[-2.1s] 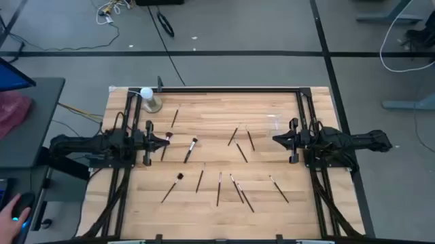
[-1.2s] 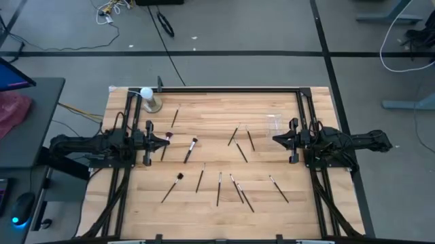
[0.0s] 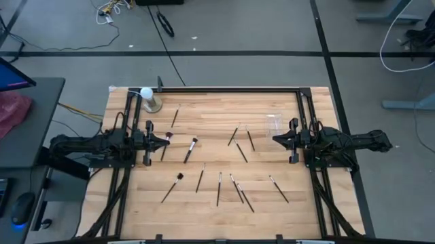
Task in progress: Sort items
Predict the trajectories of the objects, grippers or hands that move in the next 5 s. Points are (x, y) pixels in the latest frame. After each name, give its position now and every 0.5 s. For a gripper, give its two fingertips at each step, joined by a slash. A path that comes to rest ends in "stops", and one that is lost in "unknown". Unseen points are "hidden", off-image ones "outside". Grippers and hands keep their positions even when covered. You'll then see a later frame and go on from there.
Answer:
thin black makeup brush: (241, 150) (241, 150) (241, 150) (241, 150) (241, 150) (241, 150) (241, 150) (232, 157) (227, 160) (225, 164) (224, 166)
thin black makeup brush: (234, 135) (234, 135) (234, 135) (234, 135) (234, 135) (234, 135) (227, 129) (221, 125) (216, 122) (211, 120) (208, 119)
robot's left gripper: (170, 142)/(170, 142) (170, 142)/(170, 142) (170, 142)/(170, 142) (170, 142)/(170, 142) (170, 142)/(170, 142) (170, 142)/(170, 142) (170, 142)/(170, 143) (171, 156)/(170, 156) (186, 157)/(185, 164) (217, 157)/(215, 168) (220, 163)/(220, 164)
robot's right gripper: (272, 139)/(272, 137) (279, 136)/(278, 135) (265, 148)/(264, 147) (243, 155)/(243, 152) (237, 147)/(242, 142) (238, 149)/(241, 146) (240, 150)/(240, 150) (229, 156)/(229, 156) (222, 161)/(222, 161) (222, 167)/(222, 167) (223, 167)/(223, 167)

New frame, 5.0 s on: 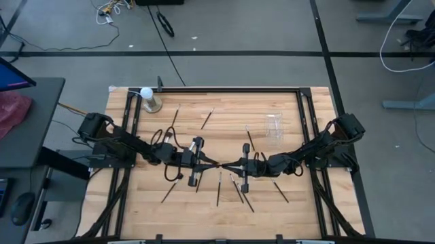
thin black makeup brush: (224, 166) (222, 163) (222, 158) (224, 159) (255, 128) hidden hidden hidden hidden (275, 111) (275, 111)
robot's left gripper: (220, 163)/(220, 164) (224, 161)/(224, 162) (228, 158)/(228, 158) (227, 156)/(226, 160) (214, 149)/(213, 159) (212, 149)/(212, 158) (212, 149)/(212, 158) (212, 149)/(212, 158) (211, 140)/(213, 148) (216, 125)/(221, 133) (213, 116)/(219, 122)
robot's right gripper: (223, 167)/(223, 167) (227, 165)/(228, 158) (222, 165)/(223, 158) (224, 159)/(224, 158) (259, 120)/(259, 120) (276, 99)/(276, 99) (274, 103)/(275, 103) (270, 107)/(274, 107) (258, 111)/(263, 108) (248, 154)/(248, 152) (246, 159)/(246, 158)

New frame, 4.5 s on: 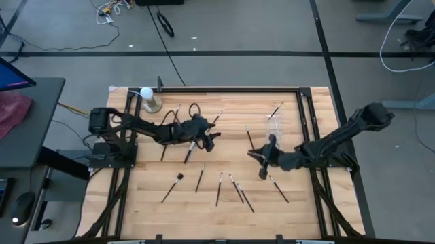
thin black makeup brush: (215, 121) (214, 122) (214, 122) (215, 125) (221, 137) (227, 148) (231, 157) (235, 165) (257, 154) (276, 141) hidden
robot's left gripper: (216, 125)/(221, 133) (213, 116)/(219, 122) (213, 122)/(216, 125) (213, 131)/(214, 131) (219, 142)/(219, 142) (228, 149)/(228, 149) (237, 163)/(237, 163) (238, 164)/(238, 165) (238, 160)/(237, 168) stops
robot's right gripper: (248, 154)/(248, 152) (246, 159)/(246, 158) (248, 166)/(248, 166) (255, 177)/(255, 176) (254, 175)/(255, 170) (249, 175)/(250, 168) (242, 166)/(245, 160) (242, 167)/(242, 166) (263, 154)/(263, 154) (275, 139)/(276, 139) (285, 127)/(285, 127)

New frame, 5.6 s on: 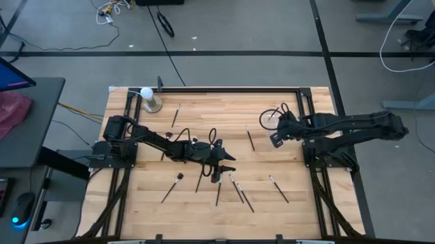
makeup brush with wide silver ferrule: (190, 150) (190, 150) (190, 150) (190, 150) (190, 150) (190, 150) (190, 150) (193, 152) (214, 161) (220, 163) (224, 162)
robot's left gripper: (236, 160)/(235, 169) (236, 160)/(235, 169) (236, 160)/(236, 169) (227, 155)/(228, 163) (190, 151)/(195, 159) (187, 149)/(193, 155) (187, 150)/(191, 155) (193, 154)/(194, 156) (216, 161)/(216, 163) (221, 163)/(221, 165) (221, 163)/(221, 166)
robot's right gripper: (279, 130)/(279, 130) (277, 132)/(279, 132) (278, 130)/(285, 126) (256, 144)/(258, 136) (244, 180)/(244, 172) (240, 180)/(239, 173) (238, 181)/(238, 173) (239, 178)/(239, 170) (229, 175)/(230, 165) (223, 171)/(225, 160) (221, 168)/(222, 162)

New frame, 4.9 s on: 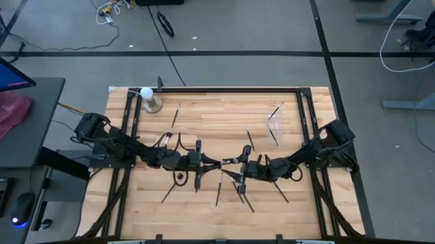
makeup brush with wide silver ferrule: (221, 163) (232, 161) (261, 131) (276, 116) (276, 119) stops
robot's left gripper: (221, 163)/(221, 165) (221, 160)/(221, 166) (218, 156)/(220, 164) (218, 155)/(220, 164) (218, 156)/(219, 164) (218, 156)/(220, 164) (218, 156)/(220, 164) (218, 156)/(219, 164) (216, 156)/(218, 164) (178, 147)/(183, 153) (163, 143)/(170, 147)
robot's right gripper: (221, 170)/(223, 161) (227, 161)/(228, 160) (261, 125)/(262, 124) (274, 114)/(276, 114) (274, 117)/(275, 117) (271, 122)/(273, 121) (270, 124)/(275, 123) (270, 118)/(278, 114) (266, 120)/(271, 116) (246, 164)/(246, 158) (239, 180)/(239, 173)

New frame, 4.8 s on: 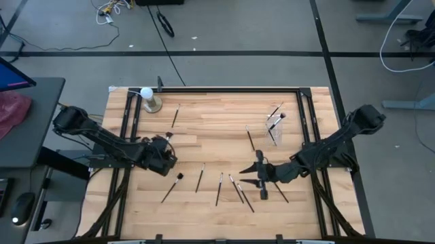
fluffy reddish-bristled makeup brush: (166, 146) (166, 146) (168, 147) (189, 153) (198, 153) (204, 155) (209, 158) (237, 149) (279, 132) hidden hidden
robot's left gripper: (165, 145)/(171, 149) (165, 144)/(170, 147) (170, 148)/(170, 149) (192, 153)/(192, 154) (201, 152)/(201, 153) (214, 158)/(214, 159) (215, 158)/(215, 160) (213, 155)/(216, 163) (214, 151)/(217, 160) stops
robot's right gripper: (240, 180)/(239, 173) (238, 180)/(238, 173) (238, 180)/(238, 173) (234, 172)/(234, 165) (219, 161)/(221, 153) (215, 165)/(217, 155) (216, 159)/(217, 154) (237, 152)/(237, 151) (278, 130)/(279, 130) stops

